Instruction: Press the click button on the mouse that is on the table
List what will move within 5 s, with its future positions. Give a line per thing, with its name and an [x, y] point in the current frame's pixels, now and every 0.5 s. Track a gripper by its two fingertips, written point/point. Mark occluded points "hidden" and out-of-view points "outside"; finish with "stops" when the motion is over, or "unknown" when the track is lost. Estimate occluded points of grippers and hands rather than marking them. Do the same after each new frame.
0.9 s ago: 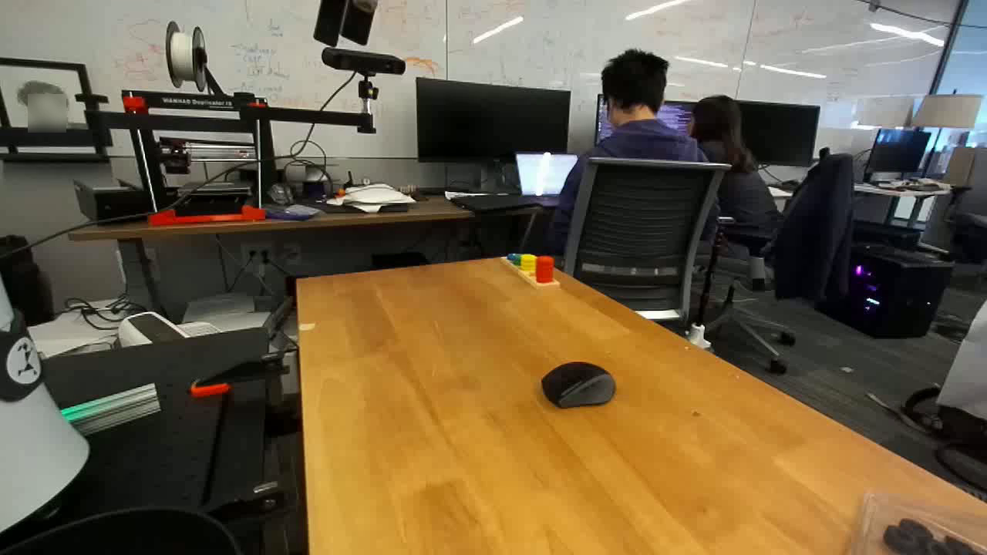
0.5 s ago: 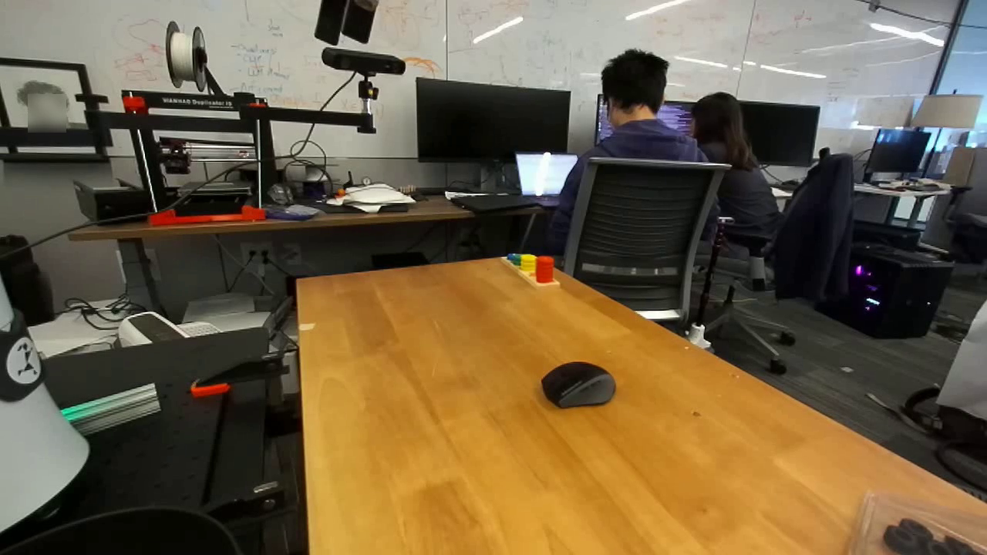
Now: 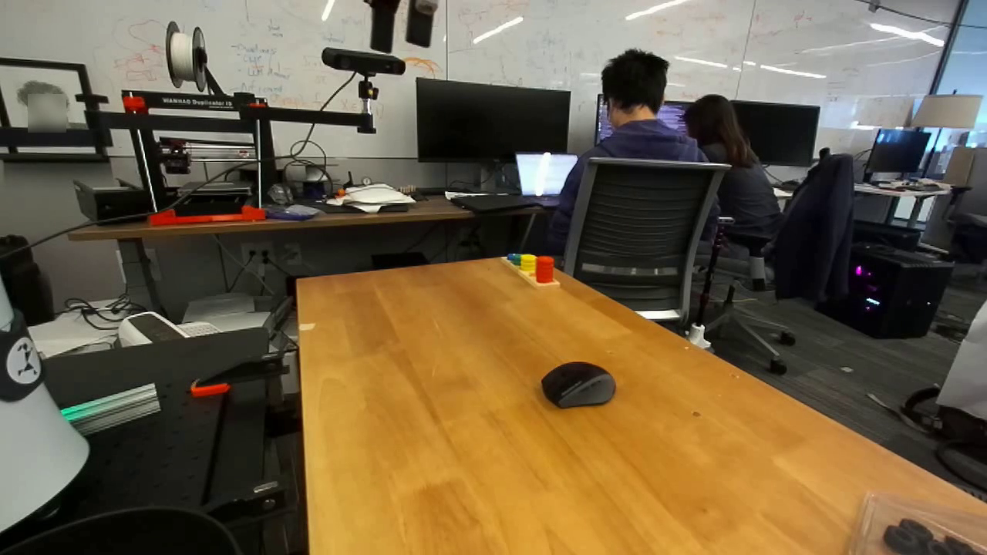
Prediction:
gripper: [422, 43]/[386, 52] [564, 56]/[531, 64] [588, 144]/[583, 144] [580, 223]/[574, 222] [575, 284]/[570, 282] [562, 339]/[557, 337] [569, 376]/[565, 373] [573, 389]/[569, 386] [582, 371]/[578, 368] [605, 268]/[601, 266] [537, 166]/[533, 164]

